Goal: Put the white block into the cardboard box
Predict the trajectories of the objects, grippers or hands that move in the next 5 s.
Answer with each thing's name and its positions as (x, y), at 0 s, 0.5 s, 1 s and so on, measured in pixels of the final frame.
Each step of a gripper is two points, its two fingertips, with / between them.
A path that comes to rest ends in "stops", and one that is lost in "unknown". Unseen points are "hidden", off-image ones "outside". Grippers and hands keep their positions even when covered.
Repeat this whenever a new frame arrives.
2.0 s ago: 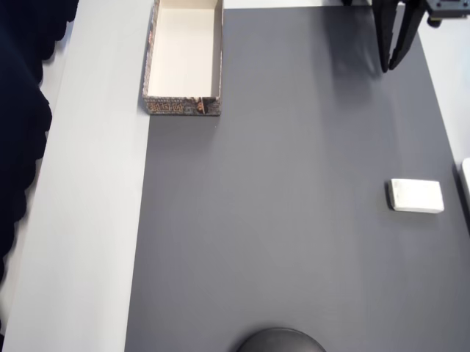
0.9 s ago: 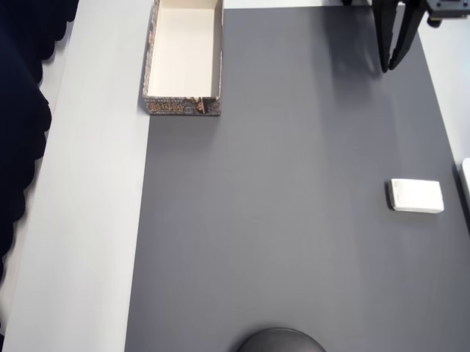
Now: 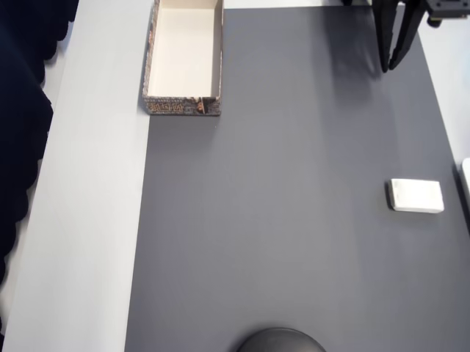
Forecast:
black robot gripper: (385, 71)/(391, 69) (385, 71)/(391, 69) (385, 71)/(391, 69) (385, 71)/(391, 69) (385, 71)/(391, 69) (386, 71)/(391, 69) (384, 66)/(390, 63) (397, 69)/(403, 67) (406, 94)/(413, 91) (413, 119)/(421, 117) (420, 144)/(427, 143)

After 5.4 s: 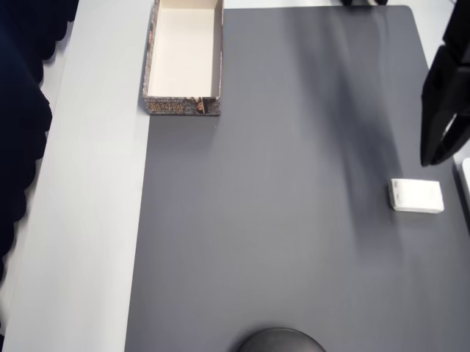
black robot gripper: (424, 165)/(433, 164) (423, 176)/(432, 174) (422, 186)/(431, 185) (421, 186)/(429, 184) (424, 188)/(431, 187) (429, 192)/(432, 189) (428, 189)/(431, 185) (431, 191)/(433, 185) (433, 193)/(432, 183) (433, 189)/(429, 172) (426, 180)/(423, 162)

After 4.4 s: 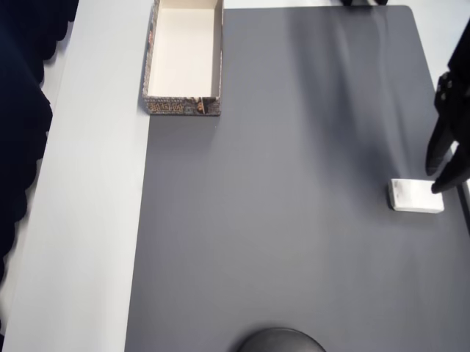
black robot gripper: (434, 191)/(430, 174) (427, 182)/(424, 164) (426, 184)/(424, 166) (428, 189)/(423, 162) (429, 193)/(420, 155) (427, 199)/(416, 153) (428, 210)/(416, 164) (425, 214)/(413, 169) (422, 215)/(410, 171) (420, 216)/(409, 174) (419, 217)/(409, 177)

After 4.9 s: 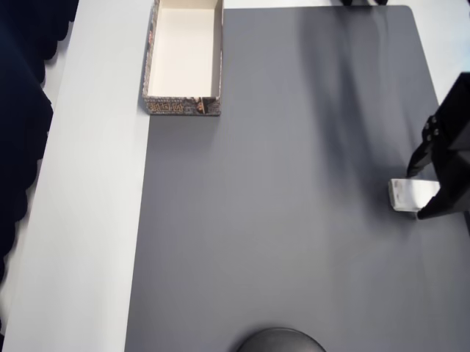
white block: (416, 196) (417, 197) (417, 198) (418, 196) (417, 172) (420, 150) (416, 125) (387, 89) (334, 50) (272, 17) (223, 3)
black robot gripper: (419, 217)/(408, 177) (419, 215)/(410, 179) (419, 214)/(412, 182) (418, 209)/(413, 180) (415, 184)/(416, 155) (416, 159)/(422, 135) (408, 132)/(422, 112) (374, 91)/(397, 79) (319, 47)/(346, 44) (259, 11)/(286, 15) (209, 0)/(236, 0)

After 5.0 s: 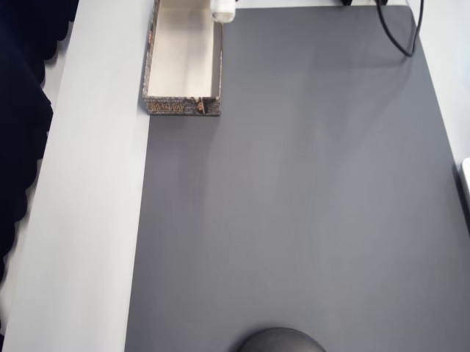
white block: (223, 3) (204, 9) (185, 15) (187, 30) (187, 37) (188, 42) (186, 44) (185, 47) (186, 50) stops
black robot gripper: (209, 0)/(236, 0) (191, 5)/(217, 6) (173, 10)/(197, 12) (175, 27)/(199, 29) (175, 34)/(198, 37) (177, 39)/(200, 41) (174, 41)/(198, 42) (173, 39)/(199, 40) (172, 36)/(202, 37) (171, 33)/(204, 34) (193, 1)/(214, 0)

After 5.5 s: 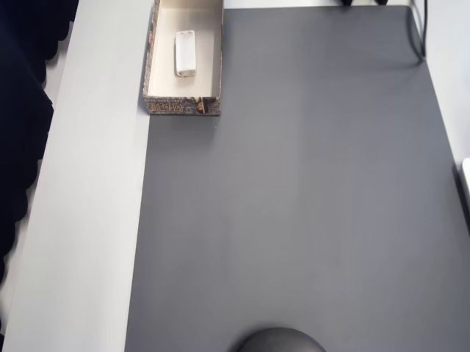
black robot gripper: outside (347, 27)/(355, 26) (390, 51)/(398, 48) (389, 63)/(397, 61) (388, 72)/(395, 70) (386, 76)/(393, 73) (386, 72)/(391, 70) stops

